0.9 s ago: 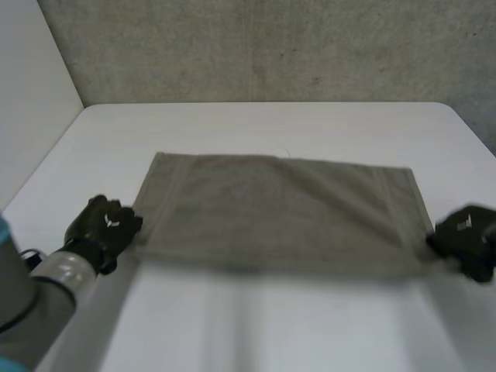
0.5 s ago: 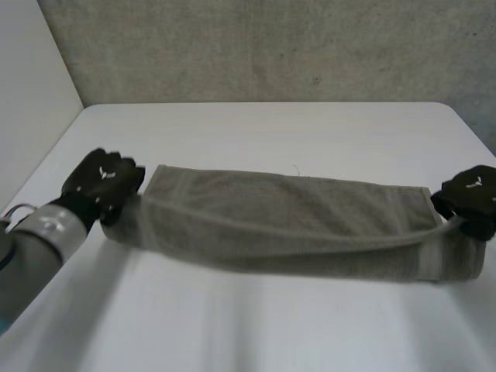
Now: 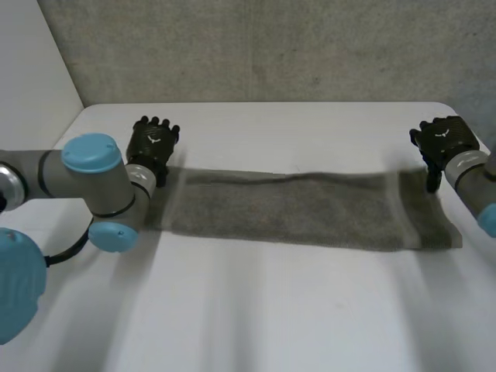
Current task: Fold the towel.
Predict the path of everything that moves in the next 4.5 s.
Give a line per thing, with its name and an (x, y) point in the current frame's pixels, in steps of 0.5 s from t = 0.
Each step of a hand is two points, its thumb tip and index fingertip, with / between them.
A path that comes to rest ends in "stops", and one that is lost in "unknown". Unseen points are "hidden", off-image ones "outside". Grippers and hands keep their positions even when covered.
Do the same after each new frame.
gray towel: (299, 208) (296, 208) (293, 207) (343, 212) (273, 215) (265, 219) (277, 219) (253, 224) (255, 229) (256, 229)
left robot hand: (161, 184)/(177, 128) (144, 209)/(159, 143) (152, 221)/(160, 150) (150, 217)/(157, 143) (150, 215)/(157, 141) (188, 219)/(202, 145) (197, 232)/(213, 160) (179, 201)/(188, 121) (196, 205)/(203, 127) (223, 249)/(234, 180)
right robot hand: (431, 191)/(412, 134) (433, 228)/(409, 170) (429, 230)/(408, 195) (494, 203)/(482, 184) (213, 221)/(199, 199) (322, 231)/(288, 177) (367, 232)/(349, 197) (224, 249)/(204, 220) (284, 220)/(252, 150) (294, 237)/(272, 174)

